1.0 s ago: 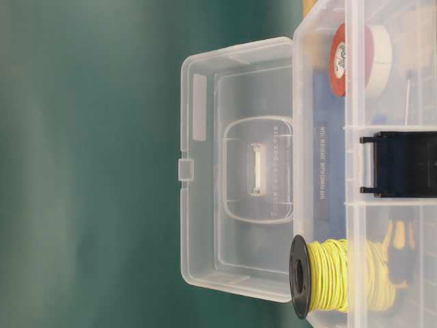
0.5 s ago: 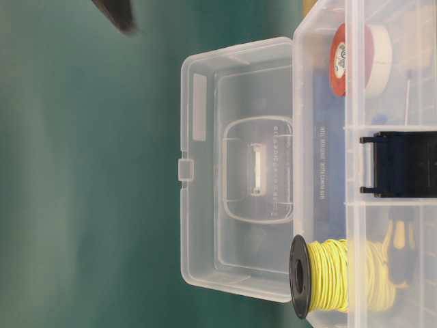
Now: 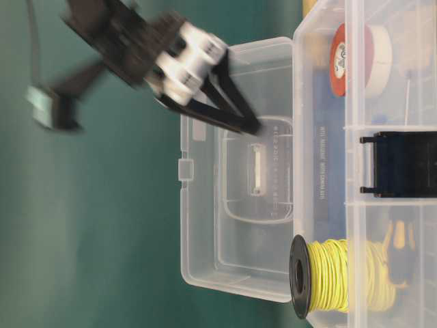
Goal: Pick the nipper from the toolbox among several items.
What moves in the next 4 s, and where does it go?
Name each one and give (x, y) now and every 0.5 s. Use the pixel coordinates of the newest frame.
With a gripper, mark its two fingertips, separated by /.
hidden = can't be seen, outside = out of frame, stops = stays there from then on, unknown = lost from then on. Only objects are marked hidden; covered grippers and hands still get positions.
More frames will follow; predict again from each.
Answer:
blue-handled nipper pliers: (389, 168) (389, 168) (389, 168) (281, 164) (212, 138) (388, 135) hidden hidden hidden
black robot gripper: (255, 133)/(260, 128) (375, 157)/(385, 148) (387, 163)/(393, 158) (279, 161)/(284, 153) (206, 123)/(212, 113) (375, 126)/(387, 108) (435, 123)/(436, 99) (405, 108)/(410, 69) (254, 61)/(283, 25)

